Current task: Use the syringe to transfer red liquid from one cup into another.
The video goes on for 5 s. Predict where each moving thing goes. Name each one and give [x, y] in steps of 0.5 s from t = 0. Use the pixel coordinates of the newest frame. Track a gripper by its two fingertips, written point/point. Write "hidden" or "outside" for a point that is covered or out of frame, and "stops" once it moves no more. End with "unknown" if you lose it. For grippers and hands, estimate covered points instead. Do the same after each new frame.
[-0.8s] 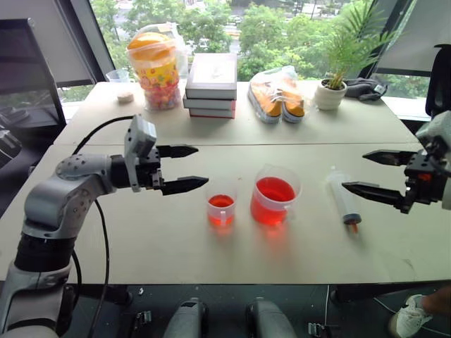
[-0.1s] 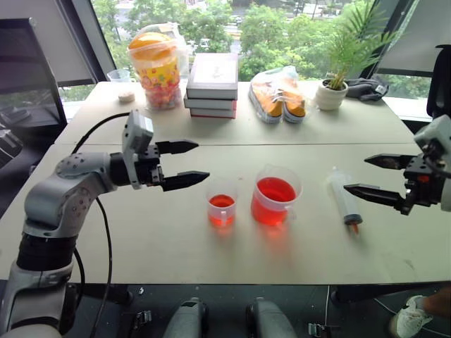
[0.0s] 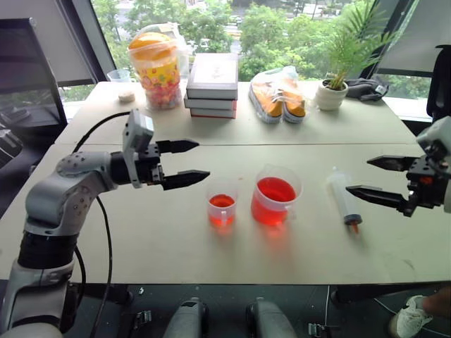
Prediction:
clear plastic syringe: [344, 198] [344, 198] [344, 198] [334, 192] [315, 176] [296, 160] [286, 157] [283, 164] [282, 164] [283, 160] [283, 154]
left gripper: [211, 173]/[200, 144] [213, 174]/[203, 145] [216, 175]/[206, 146] [220, 172]/[210, 142] [225, 164]/[217, 134] [231, 157]/[223, 126] [254, 148]/[248, 121] [285, 151]/[280, 131] [298, 143]/[295, 132] [299, 130]/[297, 125] [298, 125]/[295, 116]
right gripper: [345, 188]/[366, 162] [335, 192]/[352, 173] [324, 195]/[337, 184] [313, 189]/[324, 180] [297, 173]/[311, 163] [280, 156]/[297, 146] [270, 154]/[288, 144] [267, 159]/[285, 149] stops

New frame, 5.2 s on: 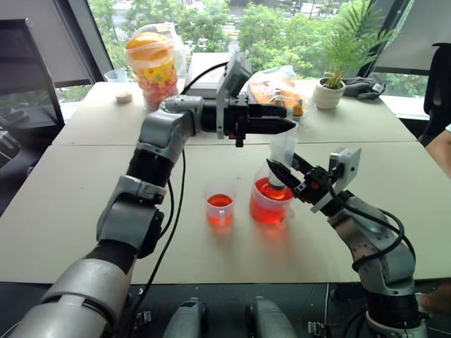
clear plastic syringe: [283, 151] [283, 142] [244, 122] [230, 132] [226, 143] [221, 154] [219, 161] [229, 139] [247, 101] [300, 72] [343, 190]
left gripper: [297, 125]/[293, 112] [266, 142]/[261, 113] [210, 131]/[201, 107] [204, 124]/[196, 104] [215, 121]/[210, 107] [227, 117]/[224, 111] [226, 126]/[224, 122] [216, 144]/[215, 132] [201, 167]/[200, 144] [192, 185]/[194, 154] [205, 189]/[205, 156]
right gripper: [266, 159]/[285, 150] [265, 147]/[284, 137] [226, 132]/[246, 120] [214, 143]/[233, 130] [210, 152]/[228, 139] [207, 162]/[223, 148] [204, 164]/[220, 149] [214, 140]/[231, 128] [230, 100]/[251, 90] [283, 64]/[304, 60] [326, 182]/[337, 175]

